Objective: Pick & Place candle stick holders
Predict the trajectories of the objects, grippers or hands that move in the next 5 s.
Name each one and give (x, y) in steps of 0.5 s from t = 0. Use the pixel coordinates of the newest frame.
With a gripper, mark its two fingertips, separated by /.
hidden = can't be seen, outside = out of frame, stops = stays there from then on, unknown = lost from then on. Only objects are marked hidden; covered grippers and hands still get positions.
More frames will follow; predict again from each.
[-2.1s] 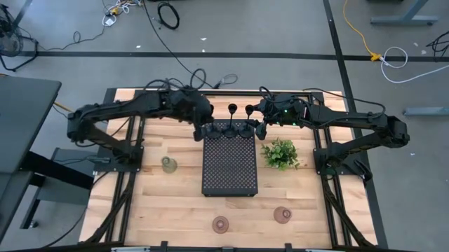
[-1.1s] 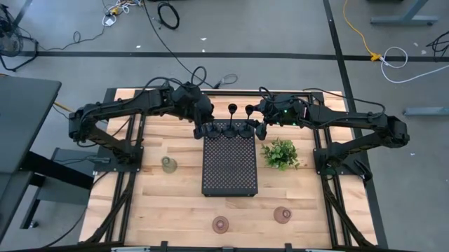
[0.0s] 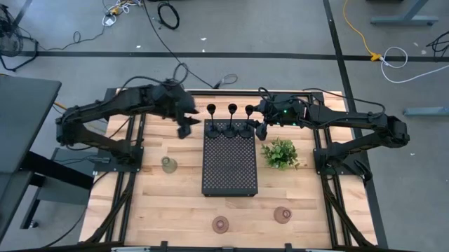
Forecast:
green glass candle holder: (169, 165) (169, 165) (169, 165) (170, 165) (170, 165) (173, 165) (176, 164) (177, 162) (180, 162) (182, 165) (189, 175)
robot's left gripper: (199, 113)/(201, 121) (159, 130)/(162, 137) (154, 144)/(157, 151) (159, 158)/(162, 165) (166, 161)/(169, 168) (168, 159)/(171, 165) (175, 160)/(178, 166) (177, 155)/(180, 161) (179, 157)/(182, 162) (182, 160)/(183, 166) (190, 168)/(190, 175)

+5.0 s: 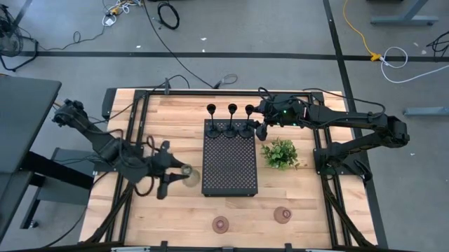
green glass candle holder: (189, 175) (206, 187) (211, 184) stops
robot's left gripper: (190, 168)/(190, 175) (207, 180)/(208, 188) (215, 178)/(216, 185) (215, 176)/(216, 183) (214, 174)/(216, 181) (212, 172)/(215, 187) (206, 171)/(208, 187) (204, 166)/(207, 182) stops
robot's right gripper: (245, 121)/(250, 110) (247, 124)/(252, 113) (248, 130)/(252, 119) (248, 134)/(252, 122) (248, 134)/(252, 122) (248, 134)/(252, 122) (251, 133)/(255, 121) (270, 175)/(264, 162) (282, 198)/(276, 187) (294, 210)/(295, 200) (292, 224)/(296, 214)

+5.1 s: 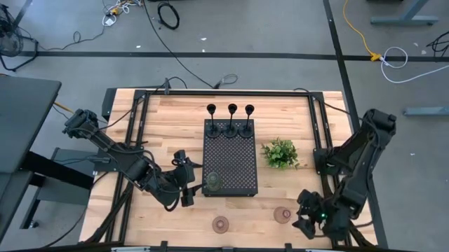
pink glass candle holder: (282, 215) (282, 215) (282, 215) (281, 215) (280, 215) (281, 214) (282, 214) (283, 216) (274, 208) (260, 199) (244, 188)
robot's right gripper: (291, 225)/(296, 214) (286, 219)/(293, 209) (281, 221)/(287, 209) (275, 222)/(280, 210) (273, 219)/(277, 210) (273, 217)/(275, 211) (272, 217)/(275, 211) (272, 218)/(274, 213) (265, 216)/(267, 208) (247, 202)/(249, 195) (232, 190)/(234, 183)

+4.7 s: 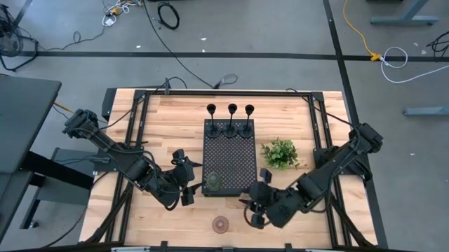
pink glass candle holder: (251, 195) (239, 183) (231, 181) (230, 181) (229, 180) (229, 180) (231, 180) (234, 181) stops
robot's left gripper: (203, 165)/(207, 181) (203, 165)/(207, 181) (202, 165)/(206, 181) (202, 165)/(206, 181) (202, 165)/(206, 181) (202, 165)/(206, 181) (202, 166)/(206, 182) (202, 166)/(206, 182) (202, 166)/(206, 182) (202, 166)/(206, 182) (199, 184)/(201, 200)
robot's right gripper: (239, 199)/(241, 192) (228, 186)/(230, 179) (221, 180)/(223, 174) (219, 180)/(221, 174) (219, 178)/(221, 172) (217, 178)/(220, 170) (217, 177)/(219, 170) (217, 179)/(219, 171) (225, 181)/(227, 173) (241, 210)/(240, 200) (257, 232)/(256, 221)

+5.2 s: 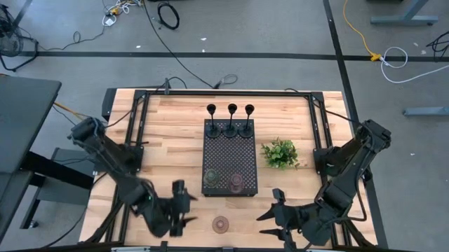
pink glass candle holder: (220, 225) (220, 225) (220, 225) (221, 224) (222, 224) (224, 224) (239, 224) (256, 223) stops
robot's left gripper: (198, 200)/(198, 217) (205, 225)/(203, 242) (211, 219)/(212, 235) (218, 213)/(220, 229) (223, 213)/(224, 228) (224, 222)/(224, 226) (224, 226)/(224, 226) stops
robot's right gripper: (259, 232)/(257, 221) (259, 232)/(257, 221) (258, 230)/(256, 219) (257, 227)/(256, 216) (257, 227)/(255, 216) (256, 226)/(255, 215) (255, 226)/(254, 215) (260, 227)/(259, 217) (272, 233)/(272, 225) (269, 227)/(269, 219) (265, 232)/(264, 223)

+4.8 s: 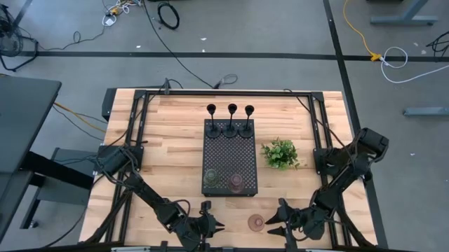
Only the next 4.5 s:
pink glass candle holder: (256, 223) (256, 223) (255, 225) (254, 228) (253, 226) (253, 211) (253, 195) (249, 188) (248, 183) (248, 179)
robot's right gripper: (267, 232)/(266, 224) (264, 231)/(263, 218) (258, 232)/(257, 218) (250, 235)/(249, 222) (250, 232)/(249, 226) (255, 222)/(255, 216) (250, 197)/(251, 191) (244, 188)/(246, 182) (245, 182)/(247, 176) (244, 177)/(246, 172)

